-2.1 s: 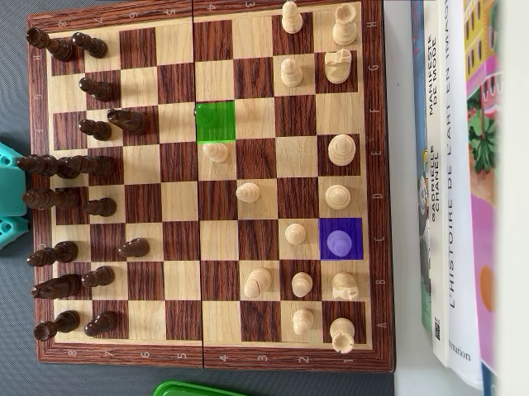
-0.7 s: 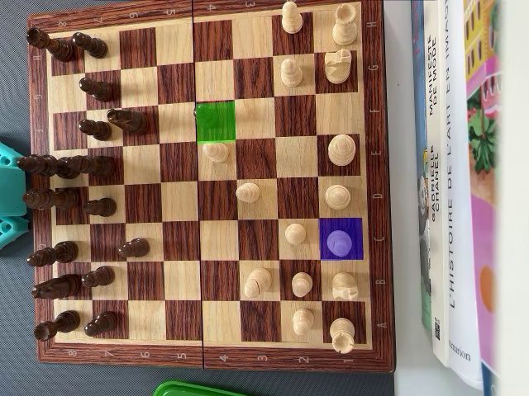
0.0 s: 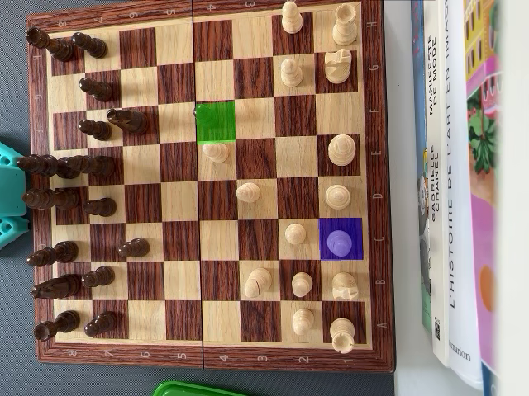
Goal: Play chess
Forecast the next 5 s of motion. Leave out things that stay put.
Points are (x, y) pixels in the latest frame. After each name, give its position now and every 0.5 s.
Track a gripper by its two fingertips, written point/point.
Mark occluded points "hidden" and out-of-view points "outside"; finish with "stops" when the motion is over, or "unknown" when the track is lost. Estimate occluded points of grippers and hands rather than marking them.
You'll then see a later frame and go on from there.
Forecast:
gripper: outside outside outside outside outside outside (104, 74)/(109, 106) (104, 92)/(107, 117) (129, 81)/(130, 102) (169, 74)/(170, 94) (189, 88)/(188, 108)

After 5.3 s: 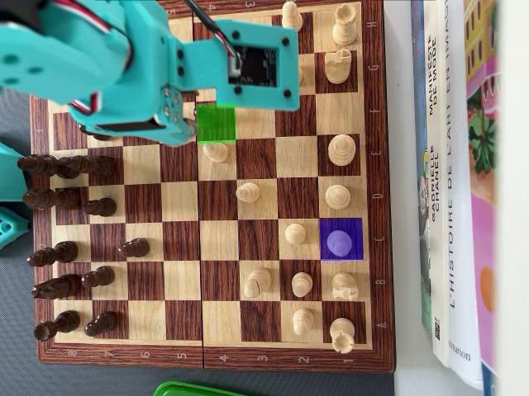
black pawn: (207, 113) (207, 113) (207, 113) (207, 113) (207, 113) (207, 112) (205, 102) hidden hidden (121, 303) hidden
gripper: (192, 95)/(191, 114) (200, 97)/(199, 117) (200, 101)/(199, 120) (200, 102)/(199, 120) (200, 102)/(199, 120) (204, 100)/(203, 111) (204, 100)/(203, 105) (173, 95)/(172, 100) (121, 208)/(119, 213) (123, 311)/(122, 316) (158, 381)/(156, 385)

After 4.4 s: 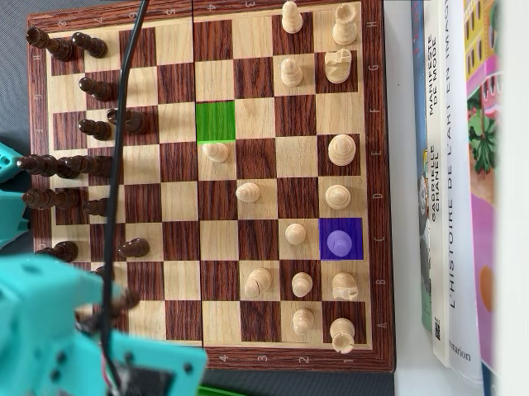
black pawn: (121, 303) hidden hidden hidden (194, 379) stops
gripper: (117, 293)/(115, 298) (154, 370)/(152, 375) (170, 389)/(168, 394) (171, 389)/outside (176, 383)/outside (182, 294)/(179, 318) (176, 186)/(176, 210) (242, 181)/(241, 203) (299, 201)/(298, 222) (328, 226)/(326, 247) (337, 230)/(334, 251)

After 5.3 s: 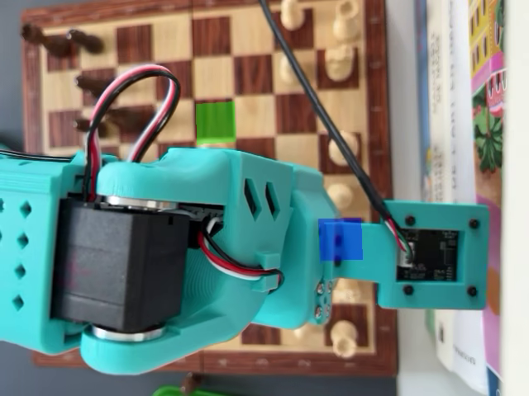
gripper: (341, 229)/(339, 250) (345, 229)/(343, 249) (347, 235)/(345, 255) (348, 234)/(345, 253) (347, 234)/(346, 245) (347, 234)/(346, 241) (350, 235)/(349, 242) (330, 232)/(329, 240) (279, 206)/(279, 214) (204, 149)/(204, 158) (184, 100)/(184, 108)

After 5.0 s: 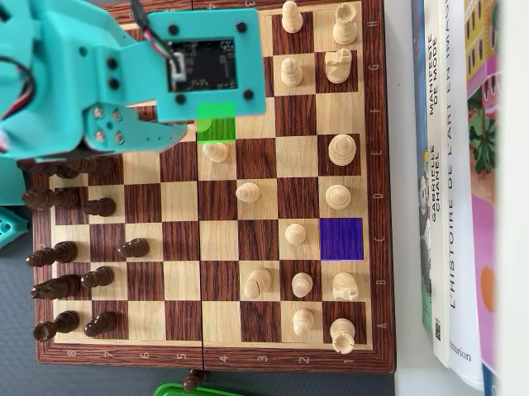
white bishop: (194, 116) (201, 114) (206, 112) stops
gripper: (184, 100)/(184, 108) (191, 100)/(192, 107) (198, 97)/(199, 103) (198, 97)/(199, 103) (198, 97)/(199, 104) (199, 97)/(200, 109) (205, 89)/(206, 103) (195, 89)/(196, 105) (145, 175)/(144, 193) (143, 189)/(142, 206) (157, 174)/(157, 192)

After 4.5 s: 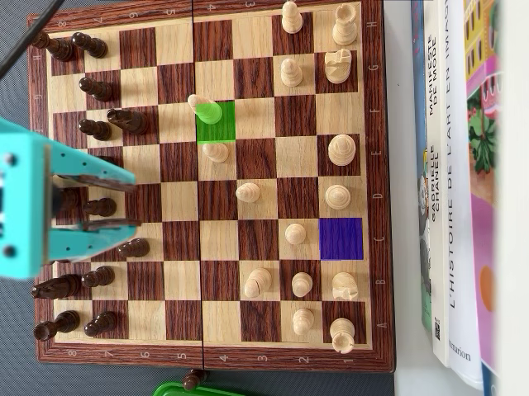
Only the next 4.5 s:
gripper: (143, 189)/(142, 206) (157, 174)/(157, 192) (171, 165)/(171, 183) (132, 140)/(134, 163) outside outside outside outside outside outside

